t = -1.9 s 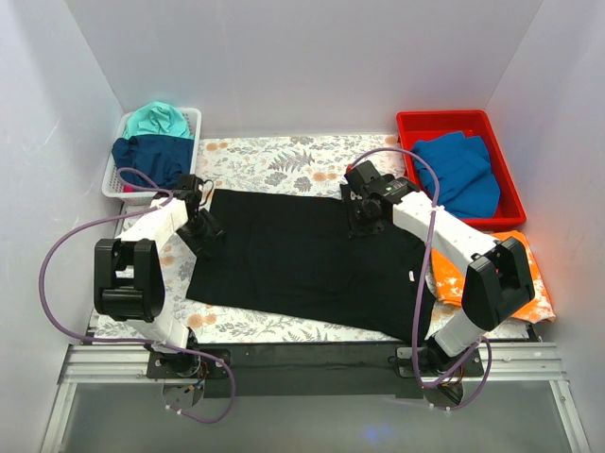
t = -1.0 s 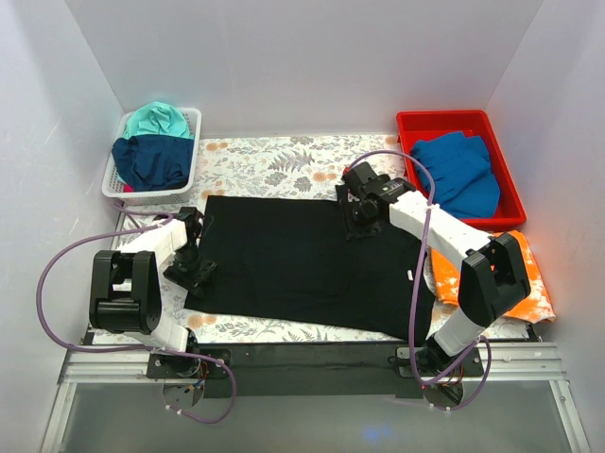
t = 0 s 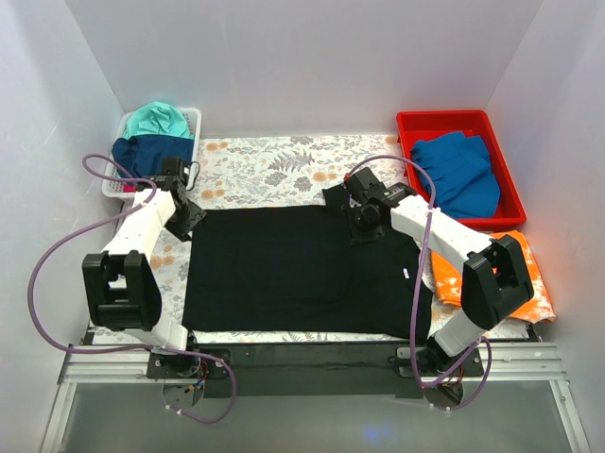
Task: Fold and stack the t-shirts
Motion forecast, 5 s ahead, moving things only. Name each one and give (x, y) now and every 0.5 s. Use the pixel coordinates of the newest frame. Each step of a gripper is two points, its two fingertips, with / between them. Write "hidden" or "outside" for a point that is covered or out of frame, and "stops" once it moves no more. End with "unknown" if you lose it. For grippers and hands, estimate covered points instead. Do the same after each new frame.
robot's left gripper: (190, 239)/(200, 228) (191, 222)/(201, 213) (190, 214)/(200, 207) (193, 219)/(203, 213) (194, 218)/(203, 213) (199, 217)/(202, 215) (200, 218)/(201, 217) (203, 224)/(205, 223) stops
robot's right gripper: (351, 245)/(360, 243) (349, 242)/(358, 240) (348, 242)/(356, 241) (347, 244)/(355, 243) (345, 242)/(353, 240) (344, 240)/(352, 239) (345, 220)/(353, 219) (358, 171)/(367, 172) (364, 170)/(375, 171) (370, 178)/(380, 178) (373, 178)/(373, 178)

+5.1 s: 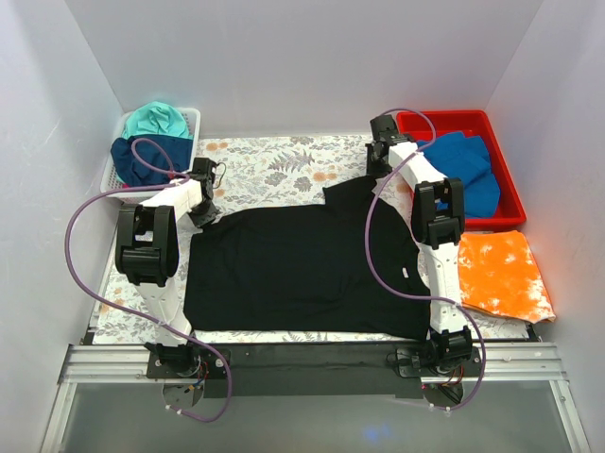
black t-shirt: (308, 267) (310, 256) (310, 254) (310, 262) (311, 270) (311, 277) stops
robot's left gripper: (203, 227)/(205, 226) (200, 208)/(202, 207) (194, 200)/(195, 199) (192, 217)/(194, 216) (192, 248)/(194, 246) (193, 258)/(195, 256) (188, 279)/(199, 270) (183, 258)/(193, 247) (203, 252)/(213, 243) (201, 272)/(211, 262) (182, 282)/(193, 272)
robot's right gripper: (374, 178)/(374, 178) (382, 151)/(382, 151) (390, 162)/(390, 162) (401, 180)/(401, 180) (407, 229)/(407, 229) (410, 247)/(410, 247) (416, 254)/(419, 254) (420, 254)/(425, 255) (408, 244)/(413, 245) (404, 248)/(408, 249) (402, 255)/(406, 256)

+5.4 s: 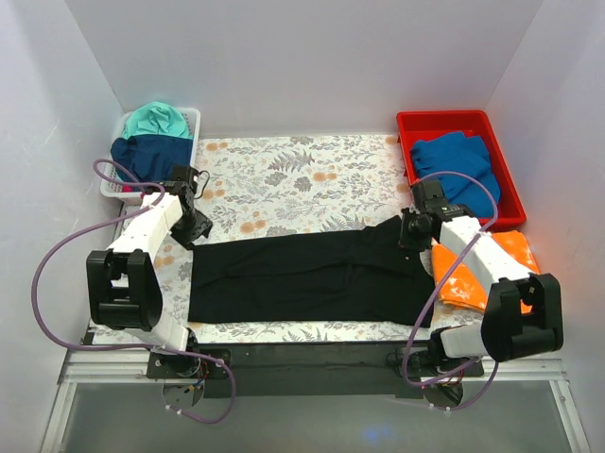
robot's left gripper: (194, 248)/(205, 237) (209, 262)/(220, 251) (210, 272)/(220, 262) (210, 271)/(220, 262) (210, 271)/(220, 262) (210, 270)/(220, 262) (210, 270)/(220, 262) (211, 262)/(222, 255) (293, 228)/(307, 227) (344, 258)/(356, 263) (356, 255)/(368, 261)
robot's right gripper: (400, 248)/(404, 249) (382, 229)/(389, 230) (365, 257)/(371, 257) (370, 281)/(376, 281) (377, 307)/(384, 307) (378, 276)/(385, 275) (363, 271)/(369, 270) (360, 303)/(365, 301) (391, 263)/(399, 264) (412, 253)/(419, 255) (413, 254)/(420, 257)

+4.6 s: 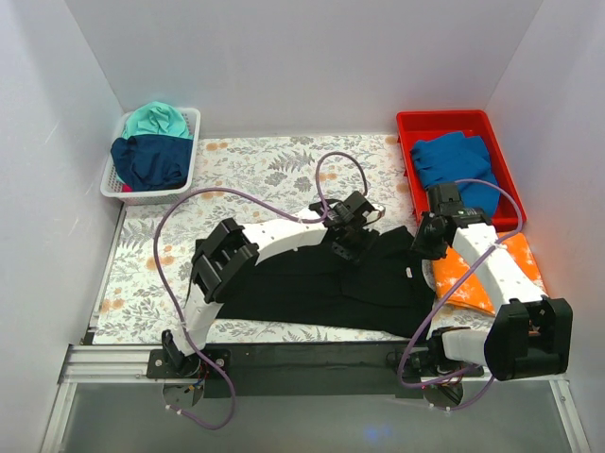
black t-shirt: (312, 281) (316, 266) (258, 217) (258, 215) (259, 215) (261, 218) (283, 238) (300, 253) (300, 253) (298, 246) (296, 218)
robot's left gripper: (352, 260)/(364, 266) (352, 244)/(365, 248) (271, 173)/(283, 167) (282, 117)/(300, 111) (220, 134)/(240, 124) (188, 166)/(208, 153) (201, 172)/(219, 160) (246, 187)/(264, 178) (271, 236)/(290, 230) (265, 234)/(283, 227) (263, 199)/(280, 191)
robot's right gripper: (414, 253)/(421, 256) (413, 254)/(419, 257) (413, 242)/(419, 244) (357, 234)/(363, 233) (256, 268)/(260, 263) (236, 277)/(239, 272) (298, 303)/(301, 298) (317, 293)/(323, 289) (329, 254)/(336, 251) (330, 247)/(336, 245) (334, 204)/(340, 202)

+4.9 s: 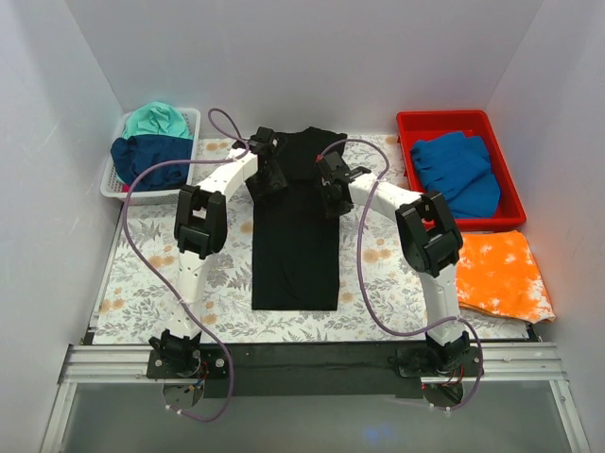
black t-shirt: (296, 218) (296, 217) (296, 216) (296, 215) (296, 215) (296, 215) (296, 216) (298, 218) (298, 215) (300, 196) (297, 188)
robot's left gripper: (266, 204)/(282, 197) (250, 182)/(268, 173) (243, 271)/(262, 262) (239, 299)/(254, 289) (242, 307)/(254, 298) (246, 303)/(257, 294) (253, 299)/(257, 296) (251, 299)/(253, 298) (249, 293)/(251, 292) (252, 242)/(254, 240) (264, 197)/(266, 195)
robot's right gripper: (330, 216)/(336, 215) (337, 186)/(344, 185) (335, 272)/(344, 269) (330, 292)/(344, 287) (322, 293)/(335, 288) (323, 297)/(336, 293) (331, 299)/(331, 299) (337, 301)/(337, 301) (335, 298)/(335, 298) (331, 256)/(331, 256) (341, 206)/(341, 206)

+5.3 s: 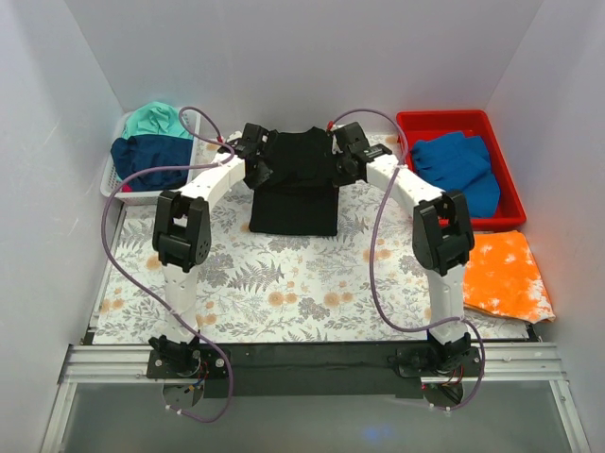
black t-shirt: (296, 182) (296, 179) (296, 179) (296, 179) (292, 195) (292, 216) (294, 221) stops
robot's left gripper: (261, 184)/(263, 183) (255, 172)/(264, 166) (247, 186)/(259, 179) (257, 213)/(266, 208) (249, 238)/(259, 233) (232, 270)/(244, 265) (248, 281)/(260, 274) (256, 280)/(267, 273) (259, 280)/(267, 274) (260, 277)/(262, 276) (254, 254)/(256, 252)
robot's right gripper: (336, 184)/(336, 184) (331, 172)/(339, 171) (332, 192)/(340, 191) (315, 217)/(321, 216) (322, 241)/(328, 240) (340, 270)/(348, 268) (336, 270)/(350, 265) (336, 271)/(349, 265) (337, 269)/(343, 266) (341, 272)/(341, 272) (343, 264)/(343, 264)

